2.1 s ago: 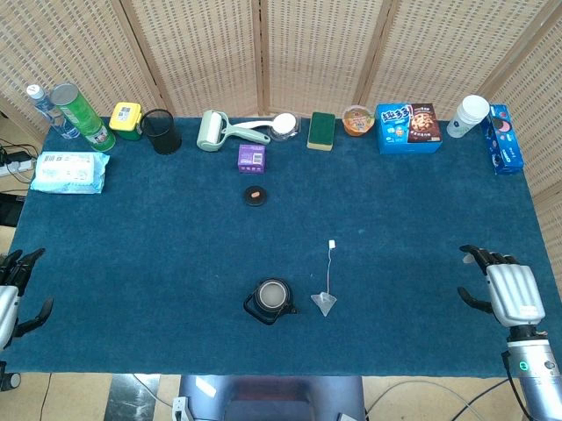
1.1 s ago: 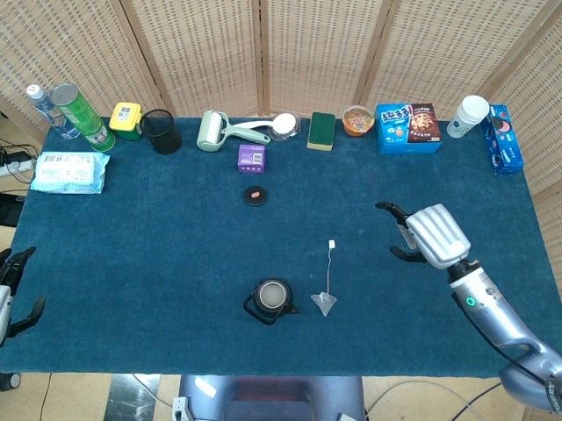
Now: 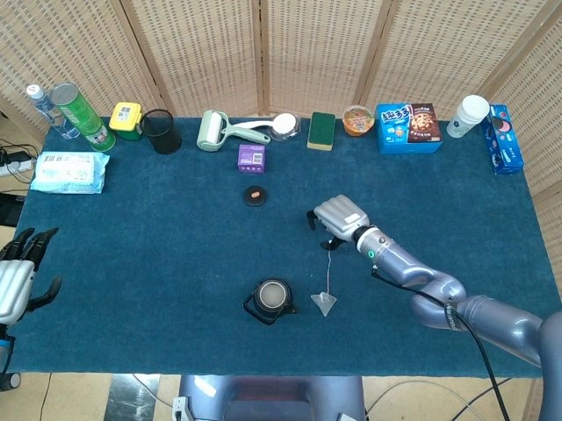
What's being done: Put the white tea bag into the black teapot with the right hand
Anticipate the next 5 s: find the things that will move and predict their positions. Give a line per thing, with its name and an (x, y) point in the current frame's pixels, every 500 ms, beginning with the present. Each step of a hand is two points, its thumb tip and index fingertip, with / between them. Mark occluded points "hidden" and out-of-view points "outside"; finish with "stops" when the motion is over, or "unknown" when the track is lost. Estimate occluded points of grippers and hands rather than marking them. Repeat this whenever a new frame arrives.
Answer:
right robot hand: (322, 245)/(313, 229) (332, 246)/(322, 229) (336, 250)/(326, 232) (335, 252)/(324, 235) (335, 253)/(326, 238) (335, 252)/(328, 240) (335, 252)/(329, 242) (334, 250)/(331, 243) (333, 249)/(330, 244) (331, 246)/(328, 241) (335, 239)/(333, 235)

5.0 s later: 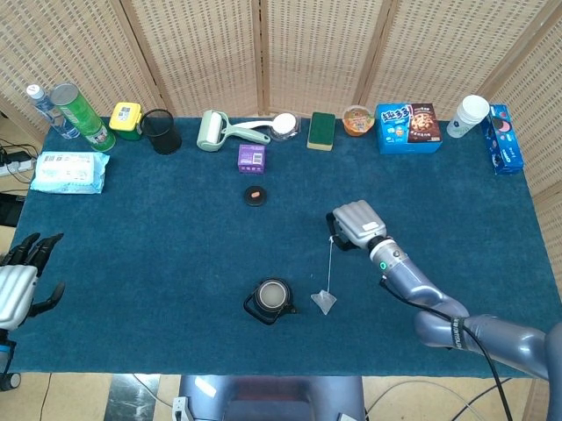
white tea bag with string and tag: (325, 297) (328, 276) (330, 250) (323, 263) (305, 293) (291, 308) (285, 318) (290, 307) (289, 308) (284, 305) (273, 298)
left robot hand: (63, 283)/(62, 234) (69, 293)/(70, 244) (65, 293)/(65, 243) (62, 290)/(61, 239) (58, 290)/(55, 240) (51, 294)/(47, 243) (45, 296)/(41, 245) (41, 299)/(36, 248) (34, 301)/(27, 250) (31, 302)/(24, 251) (29, 302)/(22, 251)
right robot hand: (335, 239)/(333, 235) (344, 235)/(343, 231) (342, 237)/(341, 232) (338, 243)/(336, 239) (320, 262)/(318, 258) (306, 275)/(303, 271) (296, 286)/(294, 281) (291, 292)/(288, 287) (287, 289)/(284, 285) (281, 285)/(279, 281) (278, 284)/(275, 279)

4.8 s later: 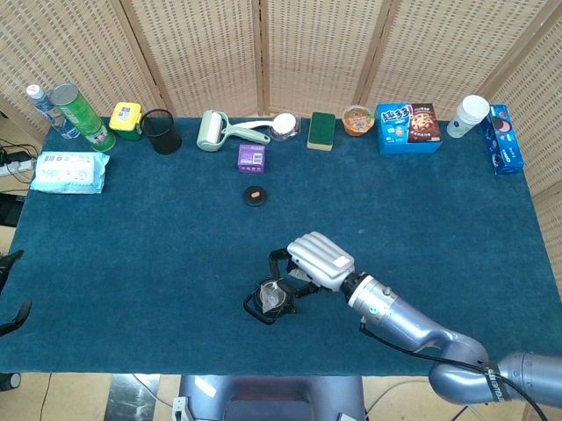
left robot hand: (30, 302)/(23, 251) (28, 303)/(22, 252) (27, 303)/(21, 252) (30, 302)/(25, 252) (34, 301)/(29, 251) (40, 300)/(36, 250) (41, 299)/(37, 249) (42, 297)/(38, 247) (40, 297)/(36, 247) stops
right robot hand: (279, 283)/(277, 278) (276, 284)/(273, 280) (279, 281)/(277, 276) (285, 282)/(282, 278) (304, 273)/(302, 268) (319, 274)/(308, 255) (326, 272)/(306, 242) (329, 268)/(309, 246) (327, 278)/(308, 273) (315, 292)/(294, 285) (303, 301)/(282, 292)

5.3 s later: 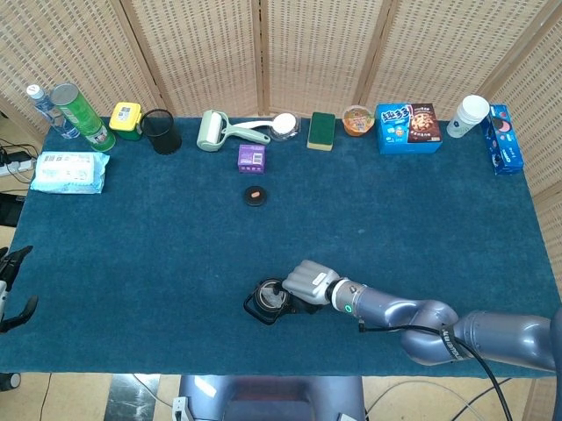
left robot hand: (37, 296)/(32, 246) (37, 296)/(32, 246) (37, 297)/(33, 247) (35, 297)/(30, 247) (37, 297)/(33, 247) (39, 296)/(35, 246) (42, 296)/(38, 247) (47, 296)/(44, 247) (51, 296)/(48, 246) (42, 305)/(36, 256) (31, 316)/(21, 267)
right robot hand: (297, 302)/(276, 292) (295, 304)/(275, 294) (292, 306)/(270, 297) (289, 306)/(270, 297) (296, 304)/(278, 295) (297, 305)/(277, 295) (300, 291)/(280, 280) (319, 263)/(298, 245) (347, 236)/(325, 207) (383, 243)/(367, 207) (430, 262)/(425, 222)

